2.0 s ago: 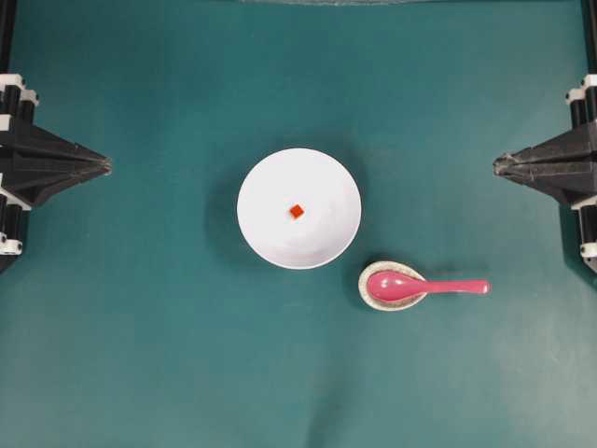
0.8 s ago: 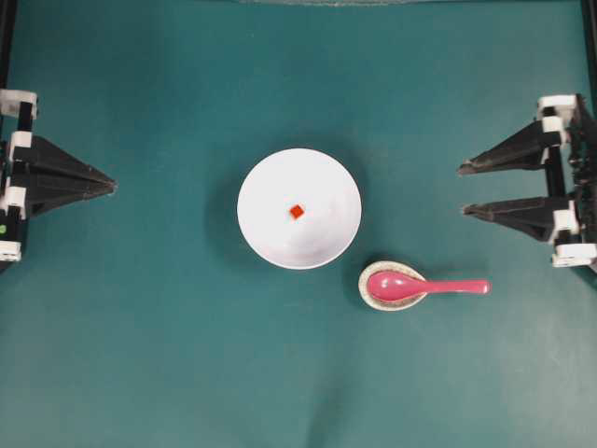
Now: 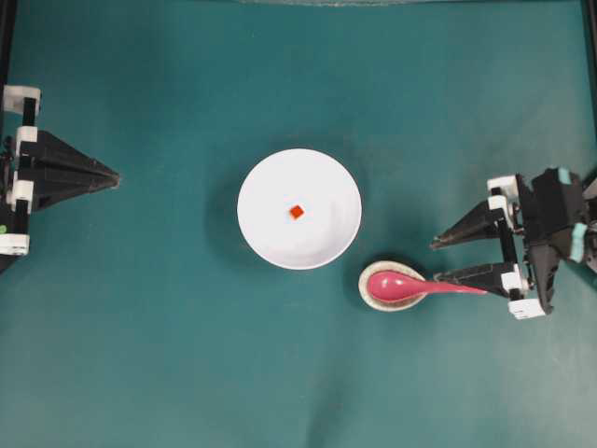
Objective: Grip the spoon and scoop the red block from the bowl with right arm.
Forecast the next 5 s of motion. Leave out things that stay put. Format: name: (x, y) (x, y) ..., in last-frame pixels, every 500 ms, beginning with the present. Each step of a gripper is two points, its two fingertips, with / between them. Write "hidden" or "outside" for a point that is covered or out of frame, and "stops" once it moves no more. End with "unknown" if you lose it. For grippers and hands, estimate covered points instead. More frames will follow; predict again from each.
pink spoon: (424, 287) (424, 287) (424, 287) (424, 287) (424, 287) (424, 287) (424, 287) (422, 287) (420, 286) (409, 242) (393, 202)
robot's right gripper: (446, 288)/(438, 233) (444, 306)/(439, 254) (449, 311)/(445, 260) (448, 311)/(442, 260) (450, 313)/(444, 262) (448, 310)/(442, 263) (447, 309)/(441, 263) (446, 301)/(443, 269) (444, 300)/(440, 266) (434, 261)/(428, 224) (425, 213)/(421, 174)

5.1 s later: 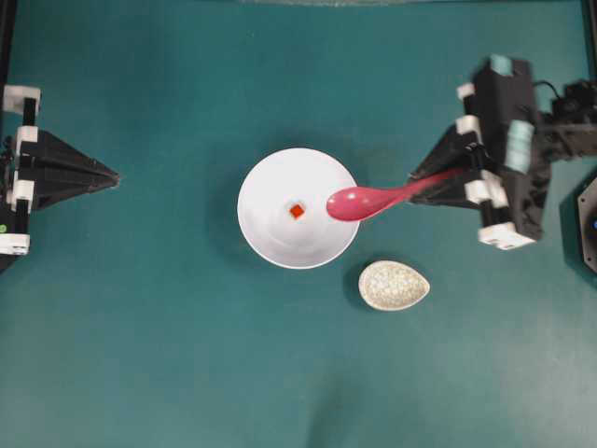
pink spoon: (390, 195) (353, 198) (340, 203) (353, 209) (413, 269) (426, 299) (426, 294) (422, 292) (421, 290) stops
robot's right gripper: (417, 209)/(413, 171) (365, 200)/(372, 172) (355, 216)/(359, 198) (374, 214)/(377, 194) (447, 279)/(448, 258) (451, 306)/(450, 286) (449, 300)/(449, 281) (449, 302)/(449, 275) (461, 309)/(458, 253) (448, 311)/(440, 255) (444, 304)/(438, 252)

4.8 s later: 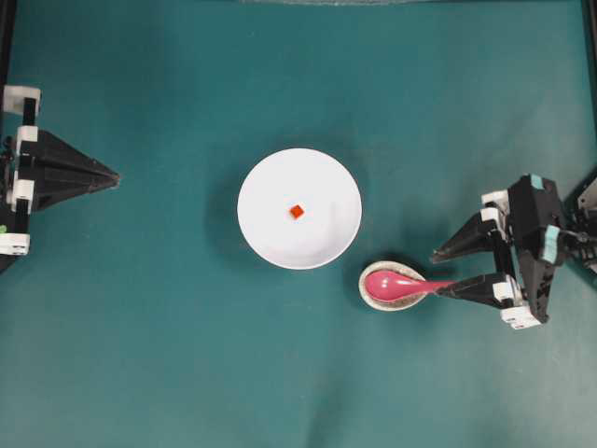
robot's right gripper: (445, 302)/(438, 249) (441, 312)/(435, 259) (446, 309)/(440, 255) (449, 310)/(444, 258) (449, 304)/(444, 263) (449, 303)/(445, 264) (449, 303)/(445, 264) (449, 299)/(445, 268) (449, 300)/(445, 267) (450, 305)/(445, 262) (452, 306)/(446, 262)

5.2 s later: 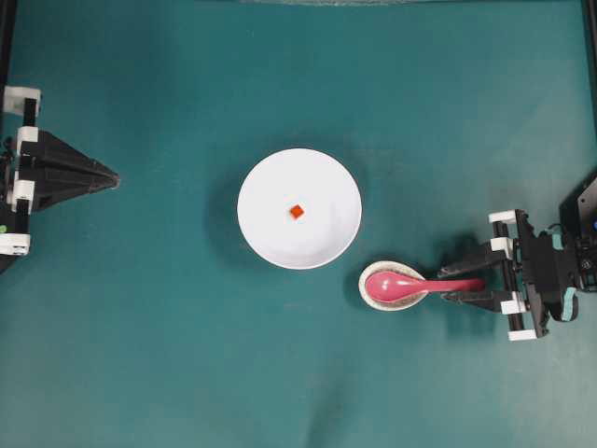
pink spoon: (422, 286) (422, 286) (422, 286) (418, 281) (405, 261) (382, 222) (357, 192) (341, 197) (341, 205) stops
robot's right gripper: (452, 306)/(446, 262) (452, 304)/(446, 263) (451, 300)/(446, 266) (447, 302)/(443, 269) (443, 282)/(439, 246) (416, 241)/(414, 203) (392, 206)/(391, 167) (365, 206)/(362, 171) (369, 206)/(365, 172) (365, 207)/(362, 174) (356, 207)/(353, 175)

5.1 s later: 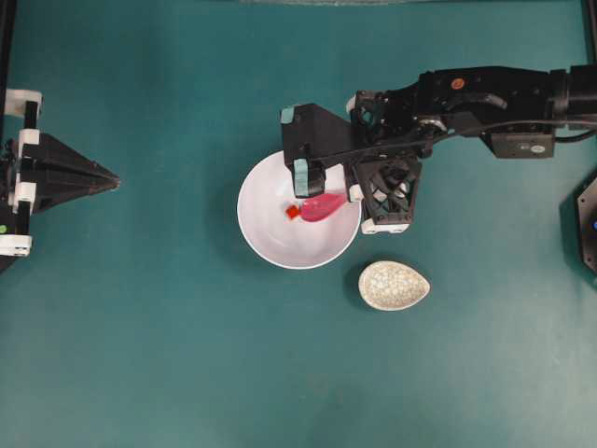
pink spoon: (338, 203) (315, 211) (305, 213) (293, 200) (295, 197) (298, 192) (301, 181) (321, 184) (338, 188) (334, 184) (323, 174)
small red block: (293, 212) (271, 223) (262, 217) (252, 202) (256, 199) (260, 194) (265, 181) (282, 182) (298, 186) (291, 184) (279, 175)
robot's right gripper: (353, 206)/(349, 174) (327, 214)/(322, 181) (321, 221)/(316, 188) (310, 206)/(306, 173) (308, 203)/(304, 170) (316, 202)/(315, 167) (325, 193)/(325, 158) (344, 199)/(346, 165) (364, 204)/(365, 169) (357, 201)/(355, 164) (349, 190)/(346, 150)

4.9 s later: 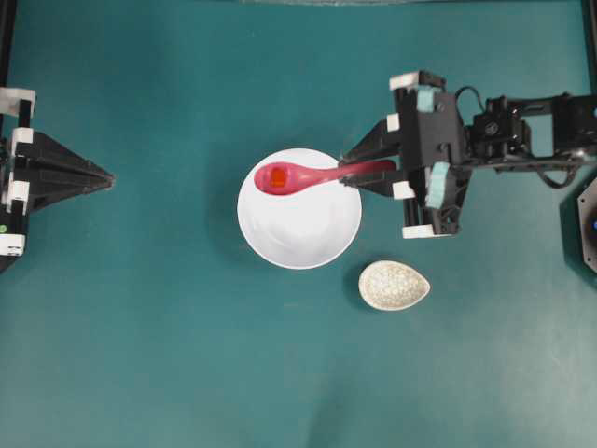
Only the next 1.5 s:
pink spoon: (322, 175) (329, 166) stops
robot's right gripper: (349, 193)/(346, 154) (359, 184)/(357, 142) stops

